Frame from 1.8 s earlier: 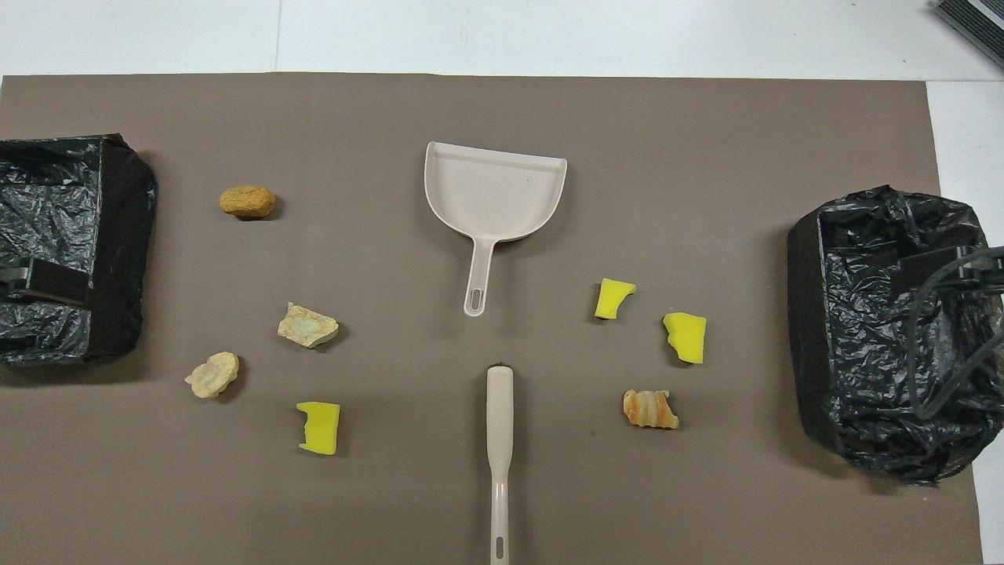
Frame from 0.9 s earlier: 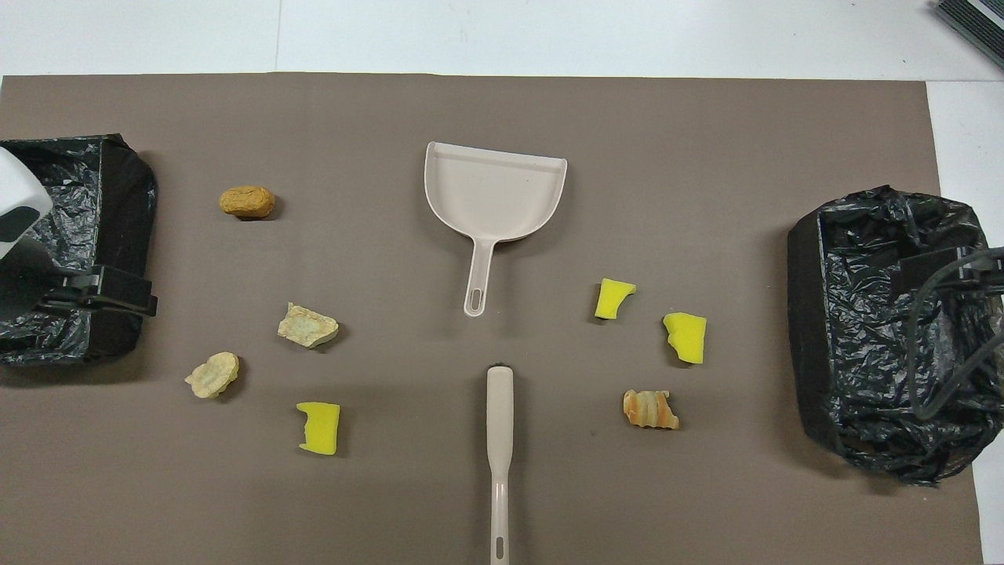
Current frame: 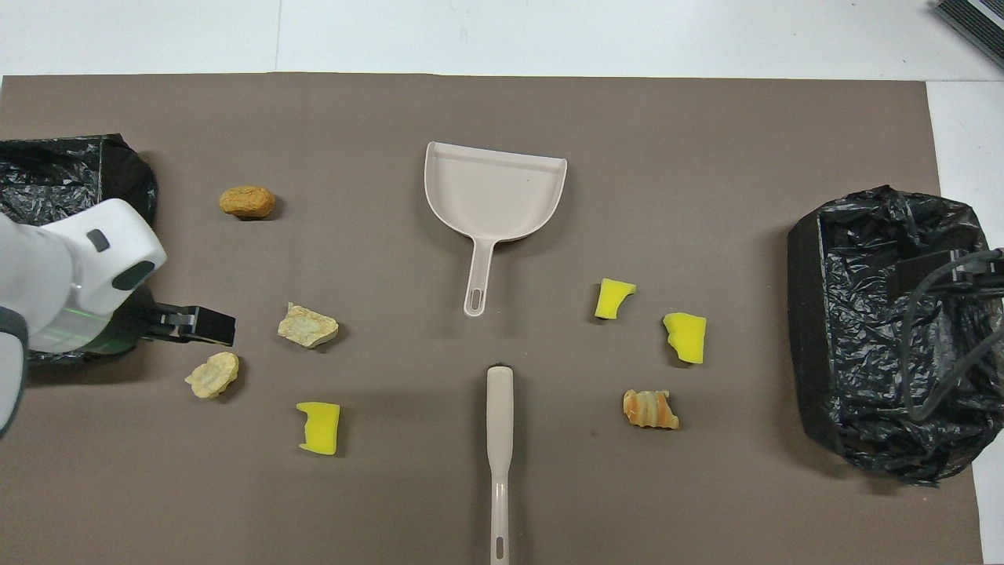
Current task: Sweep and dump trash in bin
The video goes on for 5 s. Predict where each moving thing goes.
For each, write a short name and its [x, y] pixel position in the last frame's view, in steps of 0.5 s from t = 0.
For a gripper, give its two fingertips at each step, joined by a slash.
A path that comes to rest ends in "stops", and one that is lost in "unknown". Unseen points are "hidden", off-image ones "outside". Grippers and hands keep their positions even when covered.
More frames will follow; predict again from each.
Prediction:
beige dustpan: [493, 207] [493, 207] [493, 207] [493, 207] [493, 207] [493, 207] [495, 204] [500, 197] [505, 216] [509, 249] [511, 273]
beige hand brush: [499, 463] [499, 463] [499, 463] [499, 463] [501, 463] [498, 462] [448, 450] [385, 436] [288, 400] [185, 356] [188, 370]
left gripper: [235, 319]/[232, 344] [384, 390]/[380, 413] [490, 464]/[470, 480] [514, 506]/[488, 512] [509, 513]/[489, 515] [500, 510]/[488, 510] [451, 497]/[439, 497] [389, 484]/[376, 482] [290, 443]/[276, 441] [184, 393]/[170, 392] [190, 406]/[176, 406]
right gripper: [893, 265]/[896, 292] [709, 212]/[714, 237] [551, 184]/[559, 209] [480, 233]/[501, 245] [469, 269]/[494, 273] [470, 277]/[490, 280] [479, 277]/[493, 278] [490, 273]/[504, 274] [534, 288]/[546, 284] [591, 313]/[600, 302] [594, 320]/[600, 309]

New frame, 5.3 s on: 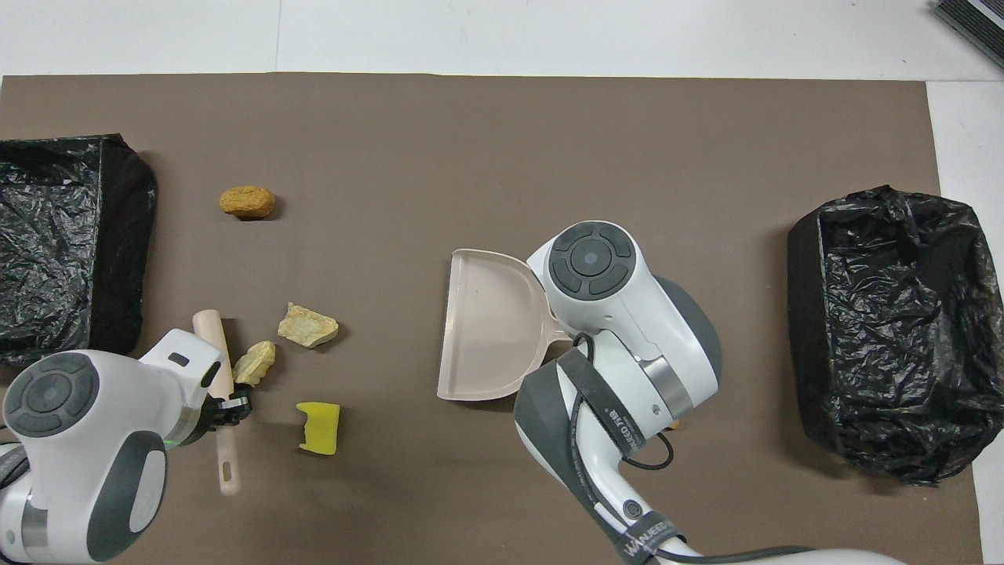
beige hand brush: [218, 399] [244, 394] [295, 339] [360, 318] [448, 370] [429, 367] [264, 285] [208, 223] [263, 238] [364, 285] [420, 335]
brown bread roll: [246, 201] [246, 201] [246, 201] [246, 201] [246, 201] [246, 201] [246, 201] [252, 201] [309, 209] [409, 248] [482, 288]
angular pale bread chunk: [308, 325] [311, 322] [363, 289] [421, 272] [497, 281] [496, 283] [493, 284] [493, 284] [493, 284] [493, 284] [526, 298]
oval pale bread piece: [253, 364] [276, 355] [328, 295] [393, 278] [489, 322] [483, 325] [477, 328] [477, 328] [477, 328] [477, 328] [490, 344]
left gripper: [231, 433]/[216, 435] [255, 427]/[242, 429] [301, 373]/[288, 373] [355, 351]/[342, 348] [443, 405]/[431, 402] [426, 403]/[413, 400] [270, 323]/[256, 323] [211, 255]/[197, 253] [260, 268]/[247, 263] [354, 316]/[341, 310] [409, 370]/[396, 363]

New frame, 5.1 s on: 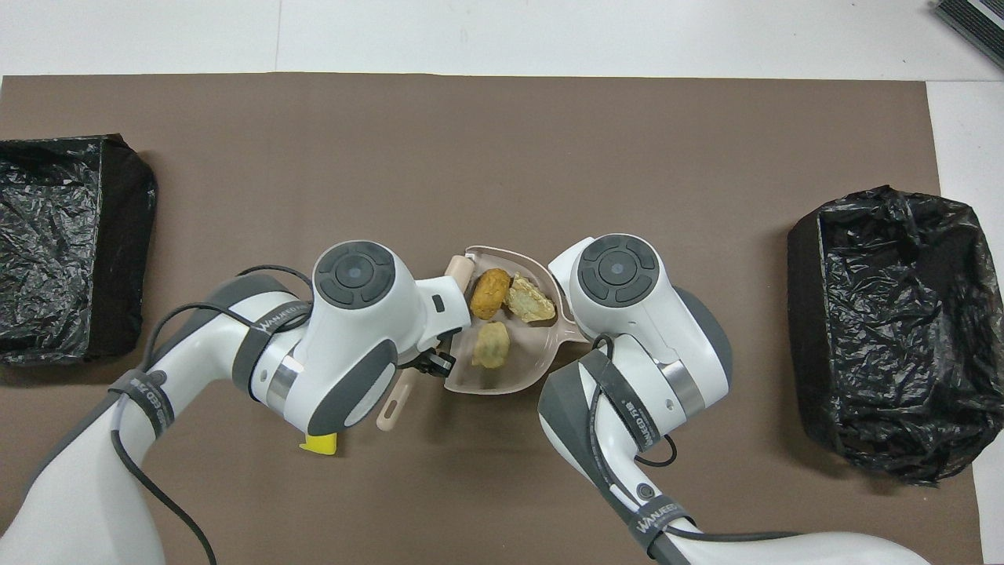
beige hand brush: [425, 341] [382, 342] [324, 403] [324, 435] [337, 458] [378, 417] [457, 412] [446, 406] [427, 388] [443, 405] [492, 445]
brown bread roll: [489, 292] [491, 301] [476, 316] [475, 317] [475, 317] [479, 318] [488, 320] [487, 319] [496, 306] [511, 304] [511, 304]
oval pale bread piece: [491, 345] [503, 354] [501, 364] [500, 364] [499, 363] [503, 365] [512, 370] [504, 368] [509, 359] [524, 358] [524, 358]
large yellow sponge piece: [318, 427] [318, 427] [318, 427] [318, 427] hidden [397, 359] [479, 353] [469, 352] [458, 331] [458, 334] [470, 357]
left gripper: [414, 375]/[402, 369] [385, 374]/[371, 372] [344, 426]/[331, 432] [345, 457]/[333, 463] [357, 482]/[345, 488] [390, 446]/[377, 448] [465, 446]/[450, 446] [454, 439]/[440, 439] [437, 421]/[422, 421] [452, 439]/[438, 439] [498, 483]/[484, 483]
right gripper: [596, 339]/[598, 326] [596, 339]/[598, 326] [595, 333]/[593, 320] [595, 333]/[593, 320] [595, 333]/[593, 320] [595, 333]/[593, 320] [595, 333]/[593, 320] [596, 333]/[595, 320] [609, 331]/[609, 319] [623, 331]/[623, 319] [623, 331]/[623, 319]

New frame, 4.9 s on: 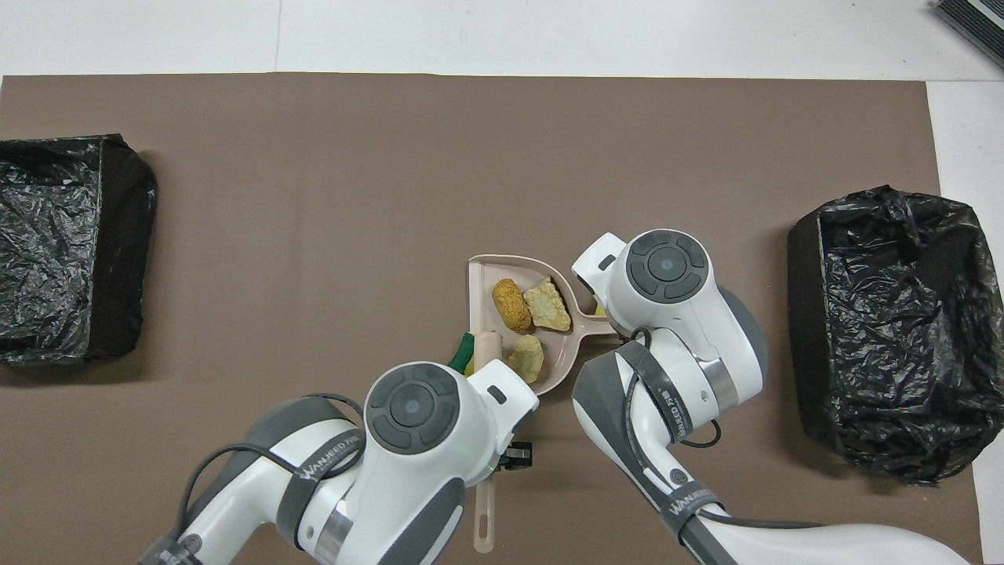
beige dustpan: [533, 326] [533, 326] [545, 319] [554, 313] [557, 311] [691, 283] [839, 253] [965, 284] [989, 295] [949, 305] [998, 306]
beige hand brush: [486, 439] [514, 469] [468, 467] [425, 437] [409, 421] [429, 443] [452, 467] stops
brown bread roll: [511, 304] [511, 304] [522, 297] [532, 290] [535, 287] [669, 256] [817, 222] [952, 252] [977, 264] [850, 283] [838, 291]
angular pale bread chunk: [547, 304] [547, 304] [559, 300] [570, 293] [574, 290] [706, 267] [852, 241] hidden [1002, 267] [894, 274] [874, 290]
oval pale bread piece: [524, 358] [525, 358] [534, 353] [546, 349] [551, 347] [683, 325] [830, 302] hidden [1002, 320] [903, 323] [867, 333]
large yellow sponge piece: [466, 355] [489, 367] [486, 331] [487, 312] [487, 308] [630, 283] [789, 255] [934, 306] [970, 324] [855, 339] [850, 356]
left gripper: [493, 477]/[479, 477] [520, 511]/[506, 511] [477, 508]/[463, 509] [436, 473]/[422, 474] [422, 454]/[408, 455] [442, 480]/[428, 482] [464, 510]/[451, 512] [429, 413]/[425, 430] [342, 349]/[342, 372] [244, 302]/[243, 328] [193, 262]/[193, 291]
right gripper: [623, 331]/[623, 319] [623, 331]/[623, 319] [638, 328]/[638, 315] [657, 323]/[657, 311] [665, 322]/[665, 309] [804, 313]/[806, 298] [959, 304]/[963, 286] outside outside outside outside

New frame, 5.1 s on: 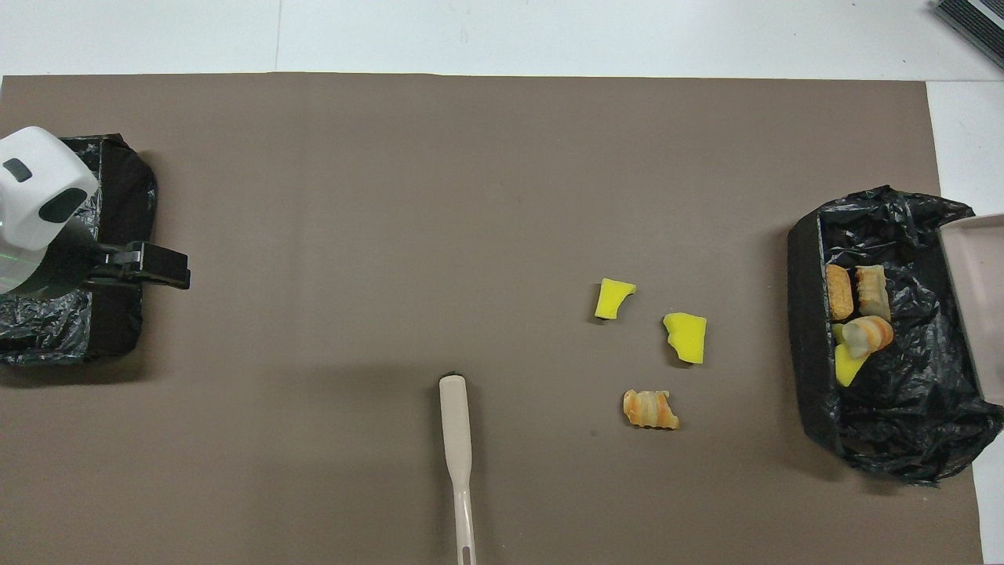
beige dustpan: [1002, 306] [940, 229] [762, 164] [578, 188] [487, 218] [461, 233] [452, 239] stops
left gripper: [188, 257]/[188, 287] [178, 256]/[178, 288] [169, 258]/[169, 290] [162, 250]/[162, 282] [159, 238]/[159, 271] [160, 231]/[160, 263] [159, 229]/[159, 261] [158, 230]/[158, 262] [162, 234]/[161, 266] [167, 239]/[165, 269] [169, 240]/[167, 271]
right gripper: outside outside [864, 254]/[875, 239] [610, 282]/[624, 276] [494, 301]/[509, 298] [460, 310]/[474, 308] [445, 313]/[465, 313] [441, 387]/[468, 387] [443, 478]/[473, 478] [449, 520]/[476, 519] [457, 523]/[475, 521]

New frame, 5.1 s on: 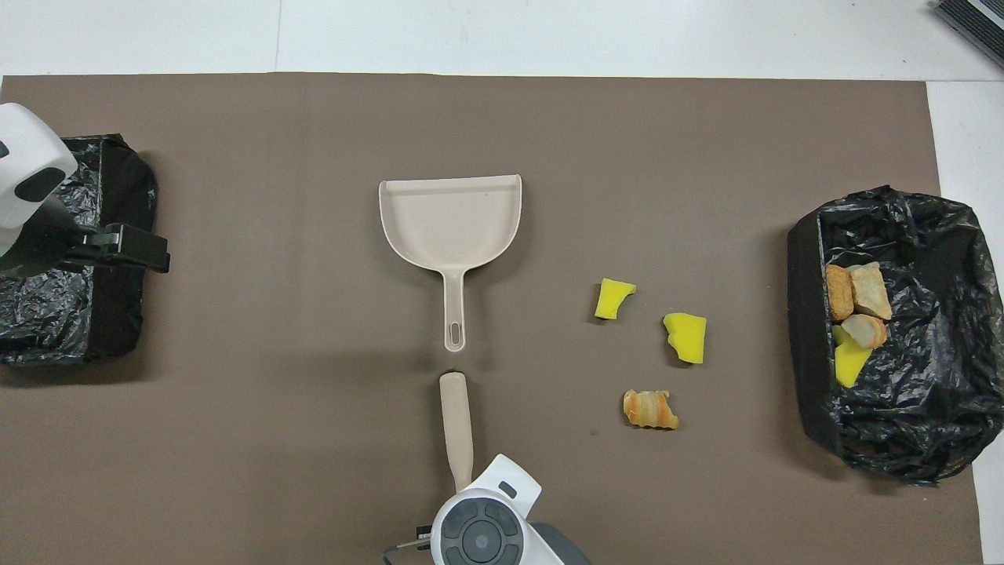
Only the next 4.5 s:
beige dustpan: [452, 240] [452, 240] [452, 240] [452, 241] [452, 242] [458, 234] [417, 210] [389, 204] [427, 258] [458, 314]
beige hand brush: [460, 469] [517, 454] [588, 442] [626, 420] [716, 365] [691, 364] [697, 388] [709, 429] [680, 439] [631, 415]
small yellow sponge piece: [613, 298] [613, 298] [613, 298] [613, 298] [613, 298] [613, 298] [602, 303] [591, 308] [591, 308] [585, 300]
medium yellow sponge piece: [686, 336] [686, 336] [686, 336] [684, 337] [680, 339] [650, 347] [628, 355] [615, 359] [615, 359] [594, 348]
striped croissant piece: [649, 410] [649, 410] [649, 410] [649, 410] [649, 410] [649, 410] [649, 410] [649, 410] [637, 409] [600, 397]
left gripper: [169, 240]/[168, 272] [268, 222]/[266, 249] [356, 217]/[354, 242] [387, 243]/[382, 262] [454, 312]/[441, 313] [454, 314]/[441, 312] [384, 297]/[372, 290] [315, 284]/[306, 273] [338, 308]/[332, 295] [375, 342]/[371, 329]
right gripper: [460, 521]/[474, 519] [513, 510]/[528, 510] [584, 505]/[600, 505] [626, 476]/[641, 475] [724, 409]/[737, 403] [701, 406]/[713, 401] [702, 432]/[715, 428] [705, 474]/[720, 473] [672, 482]/[686, 483] [622, 455]/[636, 456]

